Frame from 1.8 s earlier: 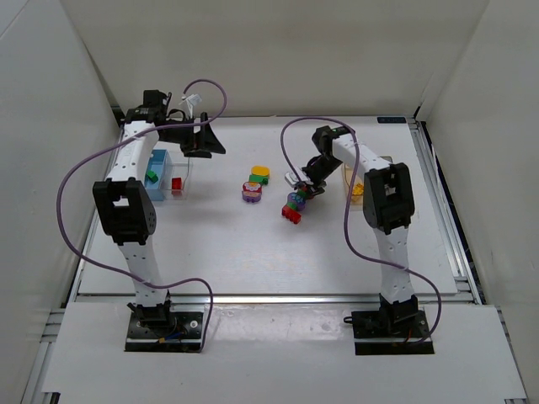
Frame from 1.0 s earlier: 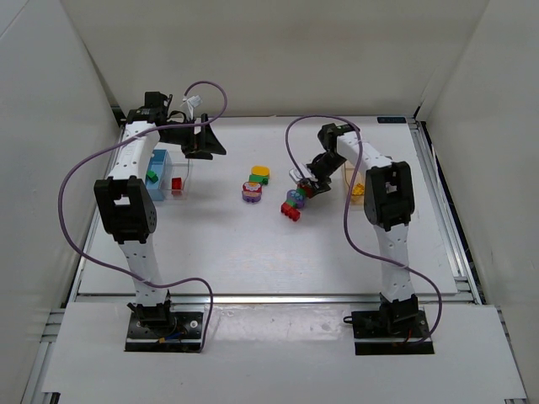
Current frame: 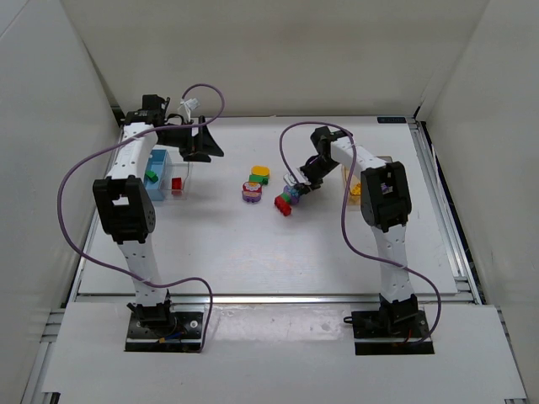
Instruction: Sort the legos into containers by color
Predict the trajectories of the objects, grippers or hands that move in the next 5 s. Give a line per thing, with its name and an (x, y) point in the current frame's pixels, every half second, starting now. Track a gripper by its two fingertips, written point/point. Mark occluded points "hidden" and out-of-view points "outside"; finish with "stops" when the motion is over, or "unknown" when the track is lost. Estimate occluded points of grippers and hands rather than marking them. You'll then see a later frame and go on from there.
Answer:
red lego brick: (282, 206) (275, 200) (265, 185) (258, 174) (244, 175) (241, 174) (209, 164) (177, 169) (178, 174) (184, 168) (184, 168)
small green lego brick: (286, 198) (280, 193) (271, 180) (265, 170) (251, 170) (252, 171) (273, 169) (274, 165) (272, 164) (265, 161) (244, 157)
rounded purple lego with blue pattern: (291, 194) (287, 191) (279, 180) (274, 171) (261, 170) (261, 171) (281, 171) (282, 167) (281, 166) (274, 163) (254, 158)
small green lego brick: (297, 189) (294, 186) (288, 178) (283, 170) (270, 169) (270, 170) hidden hidden hidden hidden hidden
robot's left gripper: (211, 160)/(223, 154) (227, 180)/(237, 175) (238, 187)/(245, 184) (239, 176)/(245, 174) (239, 175)/(245, 172) (241, 176)/(243, 175) (208, 166)/(212, 164) (170, 167)/(179, 166) (167, 172)/(185, 171) (214, 148)/(218, 143) (226, 157)/(226, 148)
robot's right gripper: (299, 195)/(294, 188) (303, 201)/(298, 194) (288, 183)/(287, 174) (282, 177)/(282, 168) (268, 176)/(268, 166) (268, 175)/(268, 166) (291, 177)/(292, 169) (290, 172)/(292, 164) (290, 172)/(292, 163) (280, 169)/(281, 160) (261, 165)/(262, 156)

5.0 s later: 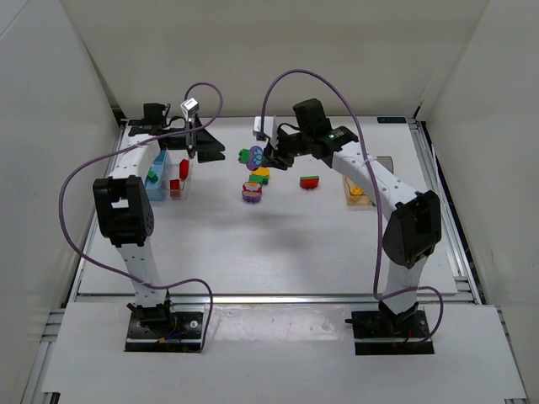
small green lego brick: (244, 157) (238, 160) (231, 159) (200, 152) (198, 151) (186, 145) (179, 140) (182, 146) (184, 150) (186, 150) (205, 153)
rounded purple lego with blue pattern: (254, 158) (248, 160) (240, 158) (209, 150) (208, 149) (195, 142) (189, 138) (191, 144) (194, 148) (195, 148) (215, 152)
small green lego brick: hidden hidden hidden (277, 175) (278, 174) (271, 179) (279, 213) (260, 219) hidden hidden (256, 226)
robot's left gripper: (225, 157)/(225, 148) (241, 161)/(241, 154) (239, 163)/(241, 160) (202, 153)/(203, 149) (202, 153)/(205, 150) (176, 136)/(182, 134) (179, 141)/(185, 139) (184, 146)/(190, 144) (186, 152)/(192, 150) (186, 151)/(192, 149) (204, 153)/(209, 152)
robot's right gripper: (261, 165)/(262, 155) (255, 166)/(255, 157) (254, 166)/(255, 157) (276, 177)/(277, 169) (278, 177)/(279, 168) (246, 160)/(248, 152) (277, 215)/(277, 207) (258, 223)/(257, 214) (255, 224)/(254, 216) (255, 235)/(253, 218) (259, 169)/(266, 151)

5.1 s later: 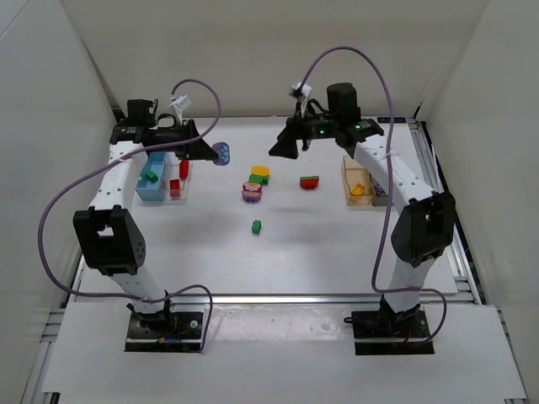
small green lego brick: (211, 154) (236, 152) (246, 153) (242, 155) (235, 163) (244, 181) (240, 180) hidden hidden hidden (150, 171)
rounded purple lego with blue pattern: (221, 153) (245, 152) (255, 154) (275, 151) (324, 148) (367, 160) (385, 173) stops
robot's left gripper: (214, 155)/(219, 155) (240, 153)/(241, 154) (251, 155)/(251, 155) (250, 157)/(250, 157) (239, 160)/(241, 161) (241, 181)/(247, 183) (237, 178)/(244, 180) (210, 171)/(217, 171) (176, 169)/(186, 168) (145, 164)/(156, 162) (140, 167)/(156, 164)
robot's right gripper: (267, 153)/(275, 140) (259, 157)/(260, 155) (256, 155)/(255, 152) (259, 160)/(259, 158) (319, 146)/(322, 145) (366, 162)/(374, 161) (389, 176)/(397, 176) (380, 172)/(396, 171) (370, 159)/(391, 156) (370, 150)/(392, 146) (369, 150)/(392, 146)

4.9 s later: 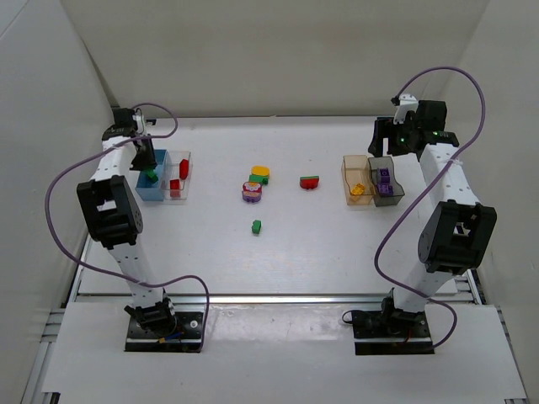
small green lego brick: (256, 226) (256, 226) (256, 226) hidden (256, 226) (256, 226) (253, 223) hidden (152, 170) (153, 167) (157, 166)
robot's left gripper: (143, 169)/(154, 167) (145, 165)/(166, 160) (238, 196)/(248, 205) (250, 222)/(260, 232) (247, 223)/(261, 230) (250, 224)/(264, 230) (251, 224)/(258, 227) (190, 169)/(198, 169) (146, 172)/(154, 170) (143, 169)/(155, 166) (158, 158)/(176, 154)
robot's right gripper: (369, 149)/(392, 146) (369, 150)/(391, 146) (367, 158)/(389, 154) (369, 160)/(392, 155) (369, 168)/(393, 162) (369, 169)/(393, 163) (369, 169)/(393, 163) (351, 167)/(373, 158) (346, 161)/(369, 151) (347, 161)/(370, 151) (344, 164)/(364, 151)

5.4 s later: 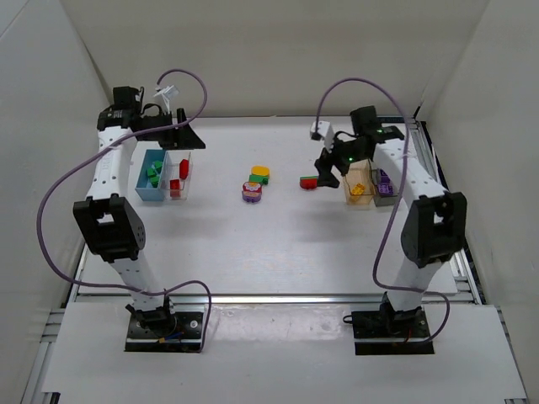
curved red lego with green plate: (309, 183) (309, 183) (309, 183) (308, 185) (305, 185) (287, 174) (268, 181) (258, 188) (257, 191) (254, 194) (250, 197)
robot's left gripper: (194, 147)/(205, 145) (205, 163)/(215, 162) (204, 164)/(214, 164) (205, 163)/(214, 163) (210, 169)/(218, 165) (223, 168)/(227, 160) (245, 183)/(248, 176) (252, 193)/(256, 187) (252, 198)/(256, 193) (251, 197)/(255, 193) (251, 191)/(254, 188)
robot's right gripper: (317, 184)/(324, 163) (312, 186)/(315, 166) (309, 188)/(311, 169) (310, 192)/(311, 182) (308, 194)/(310, 187) (289, 179)/(288, 169) (274, 189)/(270, 179) (265, 194)/(260, 184) (264, 196)/(258, 186) (263, 197)/(257, 188) (259, 202)/(253, 192)

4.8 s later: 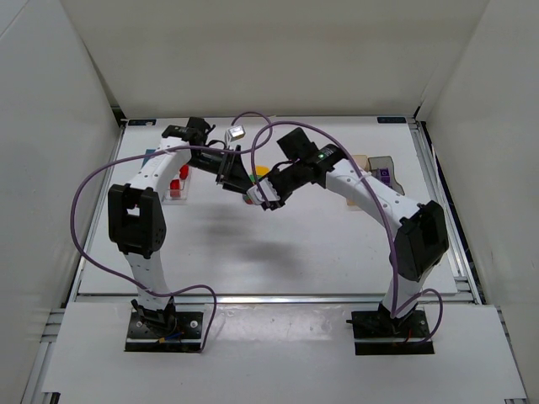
curved red lego with green plate: (250, 197) (250, 197) (250, 197) (252, 199) (242, 187) (240, 165) (239, 150) (241, 148) (244, 150) (246, 153) (247, 155)
robot's left gripper: (251, 193)/(255, 189) (252, 194)/(256, 191) (251, 197)/(254, 195) (253, 197)/(255, 196) (241, 191)/(244, 189) (233, 162)/(234, 161) (235, 157)/(234, 155) (235, 152)/(234, 151) (243, 155)/(242, 154) (243, 155)/(242, 154) (232, 136)/(232, 136)
robot's right gripper: (259, 202)/(253, 192) (259, 202)/(253, 193) (259, 203)/(253, 193) (261, 206)/(248, 179) (275, 181)/(279, 150) (278, 155)/(283, 150) (259, 148)/(258, 146) (253, 155)/(252, 154) (251, 150)/(249, 149) (251, 151)/(250, 150) (258, 162)/(257, 161)

